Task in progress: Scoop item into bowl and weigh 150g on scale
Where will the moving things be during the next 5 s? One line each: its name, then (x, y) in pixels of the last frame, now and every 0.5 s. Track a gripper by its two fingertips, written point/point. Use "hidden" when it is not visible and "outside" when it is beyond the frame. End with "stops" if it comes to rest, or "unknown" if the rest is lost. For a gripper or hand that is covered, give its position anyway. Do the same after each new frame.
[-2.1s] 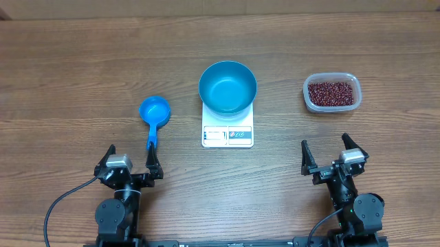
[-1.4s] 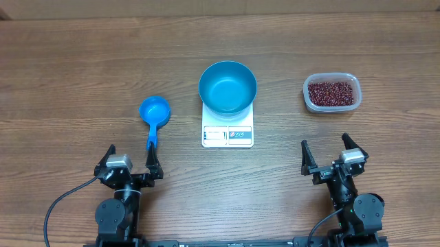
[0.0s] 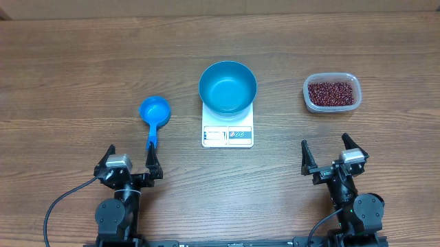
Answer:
robot's left gripper: (115, 146)/(151, 143) (112, 147)/(150, 145) (92, 118)/(136, 117) (100, 80)/(142, 87) (121, 92)/(155, 98) (119, 95)/(151, 100) (123, 101)/(154, 105) (128, 107)/(155, 111) (133, 106)/(150, 109) (138, 105)/(151, 106) (135, 104)/(155, 107)

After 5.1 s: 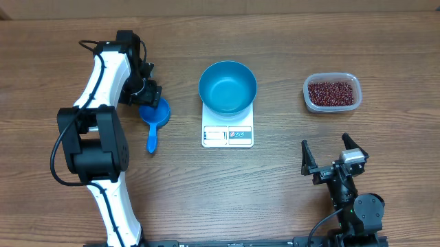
blue measuring scoop: (154, 117) (154, 117) (157, 114) (157, 103) (152, 89) (147, 74) (164, 76) (186, 81) (201, 85) (206, 87) (205, 82)
robot's left gripper: (133, 104)/(157, 107) (132, 103)/(158, 106) (136, 107)/(157, 110) (147, 108)/(147, 108) (140, 87)/(140, 87) (122, 83)/(122, 83) (146, 84)/(146, 84) (170, 89)/(170, 89) (182, 93)/(182, 93) stops
robot's right gripper: (305, 142)/(342, 134) (305, 142)/(342, 134) (305, 142)/(342, 134) (305, 142)/(342, 134) (305, 142)/(342, 134) (305, 142)/(342, 134) (305, 142)/(342, 134) (305, 142)/(342, 134) (320, 132)/(363, 127) (352, 138)/(396, 137) (307, 111)/(331, 107)

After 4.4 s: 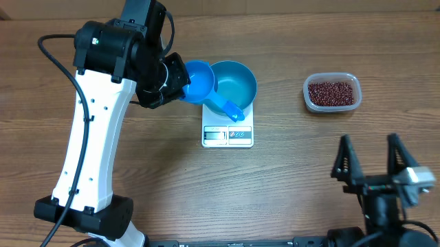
blue measuring scoop: (206, 87) (205, 84) (205, 75) (208, 67) (218, 72) (225, 75) (225, 76) (231, 82) (255, 93) (313, 107) (338, 115)
robot's left gripper: (183, 94)/(183, 94) (183, 94)/(183, 94) (184, 91)/(184, 91) (192, 87)/(192, 87) (201, 91)/(201, 91) (208, 94)/(208, 94) (208, 95)/(208, 94) (195, 109)/(220, 75) (185, 93)/(216, 63) (171, 83)/(207, 64) (175, 74)/(213, 88)
robot's right gripper: (345, 136)/(390, 134) (322, 117)/(352, 115) (286, 81)/(297, 95) (245, 70)/(257, 80) (241, 72)/(250, 79) (245, 73)/(249, 75) (247, 74)/(247, 74) (249, 78)/(249, 78) (266, 89)/(266, 89) (327, 107)/(327, 107) (344, 113)/(344, 113)

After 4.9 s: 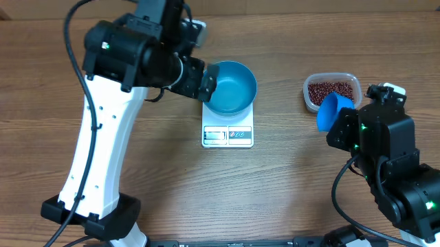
robot's left gripper: (175, 76)/(214, 86) (187, 77)/(199, 82) (212, 96)/(213, 96) (242, 120)/(242, 121) (243, 127)/(243, 127) (239, 133)/(239, 133) (244, 129)/(244, 129) (243, 133)/(243, 133) stops

